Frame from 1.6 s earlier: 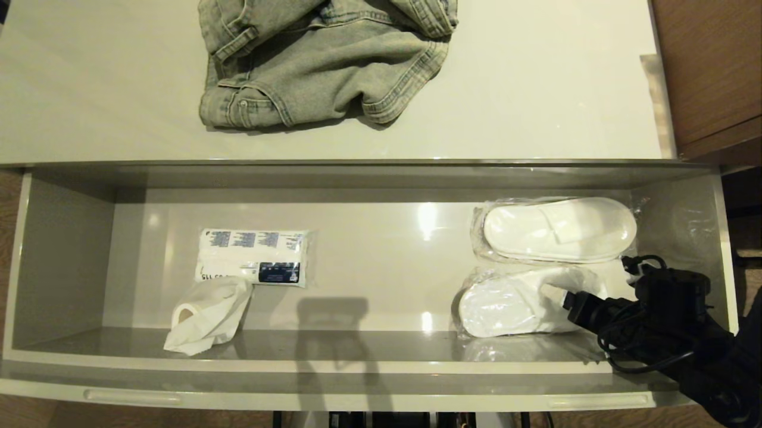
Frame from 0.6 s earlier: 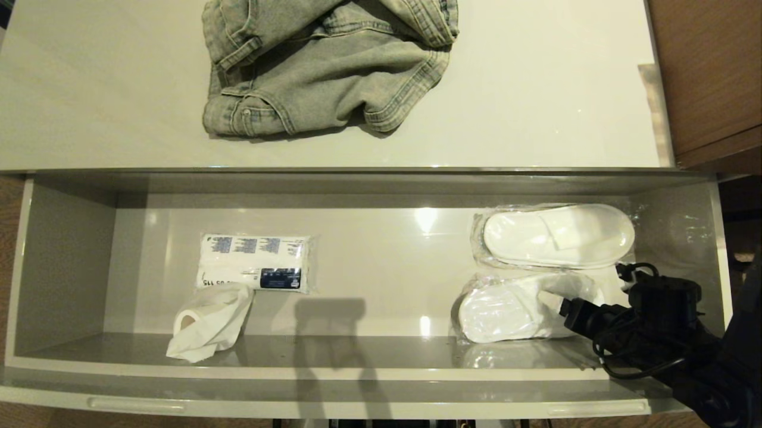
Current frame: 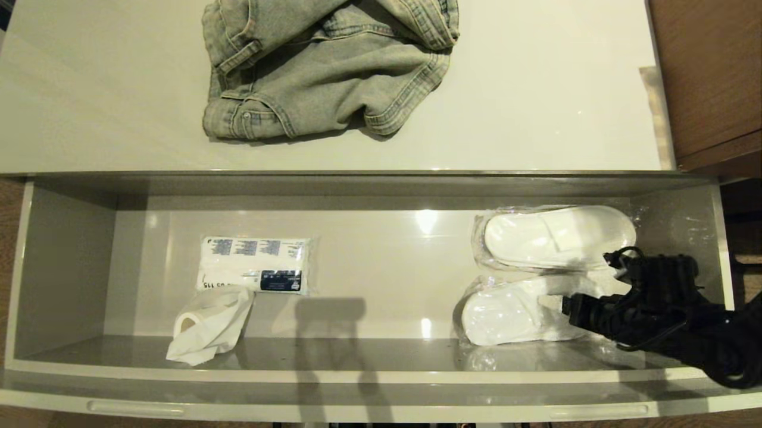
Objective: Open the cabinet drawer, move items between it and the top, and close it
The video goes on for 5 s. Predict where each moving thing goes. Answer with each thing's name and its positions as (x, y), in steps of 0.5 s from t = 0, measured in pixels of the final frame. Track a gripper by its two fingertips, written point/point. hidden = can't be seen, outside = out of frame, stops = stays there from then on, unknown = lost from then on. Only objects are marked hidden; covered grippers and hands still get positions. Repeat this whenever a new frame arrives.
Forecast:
white slippers in plastic wrap: (539, 309) (551, 303) (561, 298) (561, 298) (561, 299) stops
right gripper: (538, 298)/(541, 304) (574, 283)/(576, 288) (603, 270)/(604, 276) (587, 279)/(588, 285) (571, 284)/(572, 290) (560, 293)/(561, 299) (556, 295)/(557, 301) (556, 296)/(557, 302) (563, 300)/(565, 306) (581, 298)/(581, 305) (597, 288)/(597, 296)

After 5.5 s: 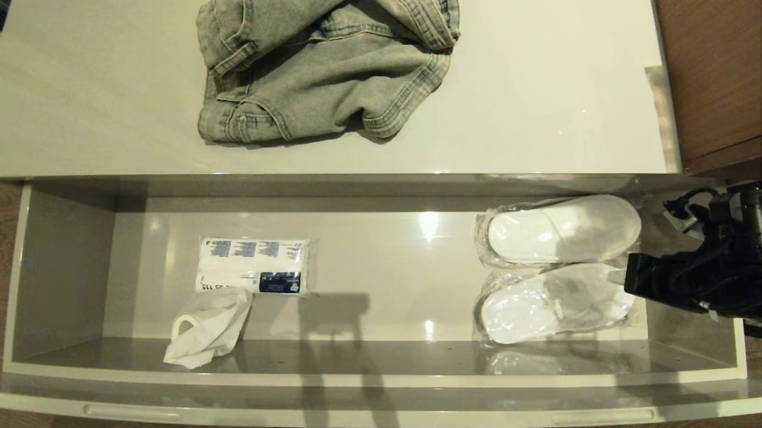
right gripper: (607, 276)/(608, 285) (610, 256)/(612, 268) (608, 262)/(610, 271) (605, 281)/(607, 287) (582, 287)/(584, 293) (555, 291)/(558, 297) (566, 276)/(568, 283) (578, 279)/(580, 285) (583, 285)/(585, 291) (589, 292)/(590, 298) (592, 296)/(593, 302)

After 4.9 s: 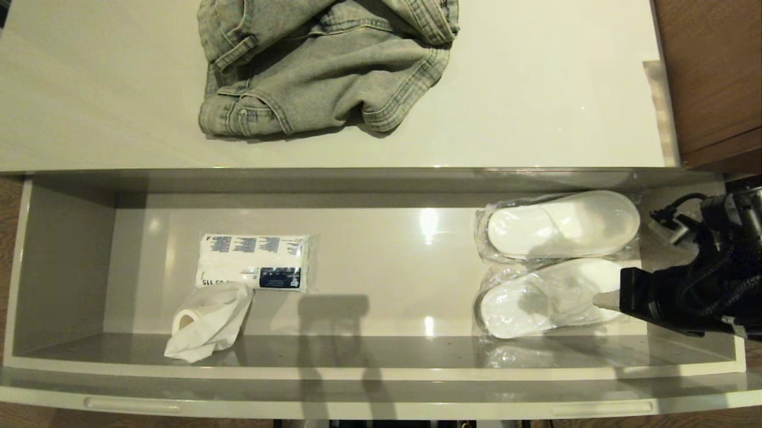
right gripper: (593, 297)/(594, 303) (600, 287)/(603, 294) (610, 277)/(616, 285) (663, 278)/(670, 289) (710, 277)/(718, 289) (713, 262)/(721, 274) (716, 246)/(723, 258) (712, 259)/(720, 271) (684, 317)/(691, 328) (652, 345)/(660, 356) (622, 360)/(631, 370)

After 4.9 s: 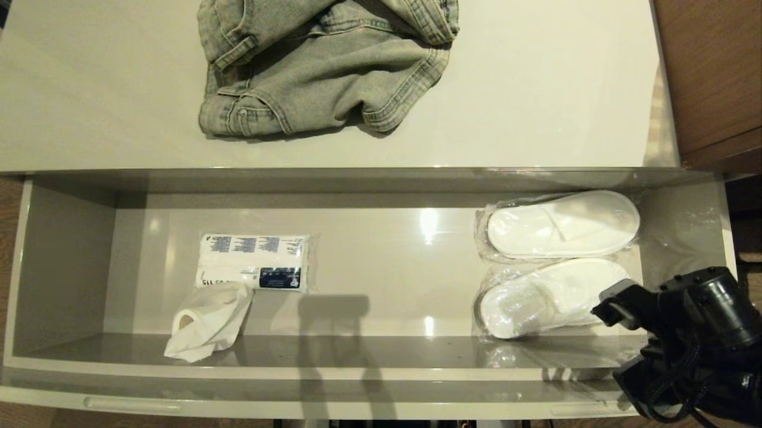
right gripper: (624, 360)/(632, 371) (608, 347)/(625, 360) (571, 300)/(593, 320) (558, 279)/(581, 300) (547, 263)/(570, 285) (544, 257)/(565, 285) (537, 248)/(555, 279) (544, 235)/(559, 268) (549, 229)/(563, 265) (552, 227)/(564, 260) (551, 231)/(558, 251)

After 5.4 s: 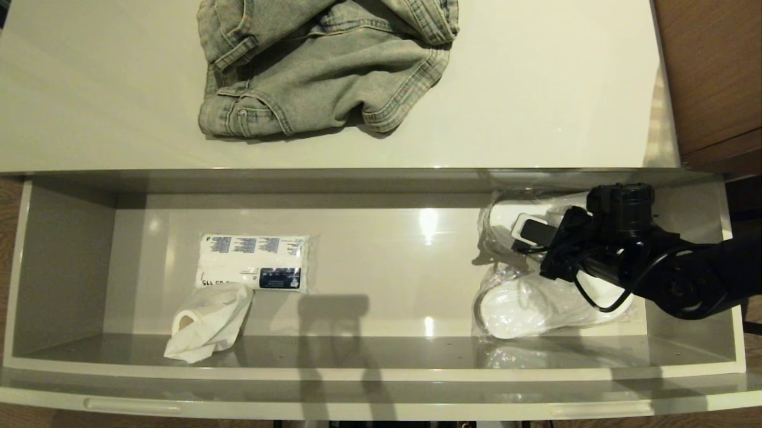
white slippers in plastic wrap: (563, 225) (565, 224) (567, 224) (580, 221) (602, 220) (632, 219) (655, 218) (677, 213) (683, 174) (680, 151) (691, 118)
right gripper: (550, 234)/(554, 244) (551, 235)/(554, 242) (550, 234)/(554, 241) (558, 230)/(562, 238) (576, 223)/(580, 230) (608, 215)/(612, 222) (640, 215)/(643, 223) (670, 213)/(674, 221) (674, 169)/(677, 179) (658, 127)/(662, 137) (659, 90)/(662, 101)

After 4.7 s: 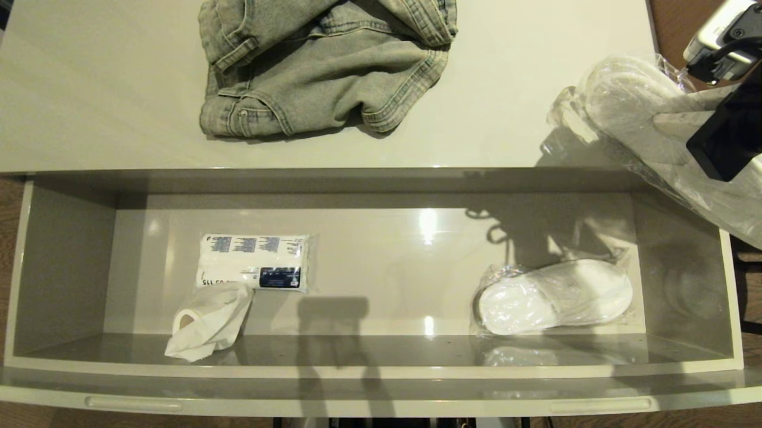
white slippers in plastic wrap: (679, 144) (698, 105) (717, 70) (705, 58) (667, 84) (652, 90) (653, 110) (652, 118) (650, 126) (652, 126) (661, 114)
right gripper: (654, 119)/(657, 130) (661, 75)/(665, 87) (690, 27)/(694, 39) (684, 16)/(688, 28) (632, 54)/(635, 66) (612, 63)/(615, 75) (610, 81)/(614, 92) (604, 88)/(608, 99) (597, 96)/(602, 106) (598, 93)/(603, 104) (612, 74)/(616, 86)

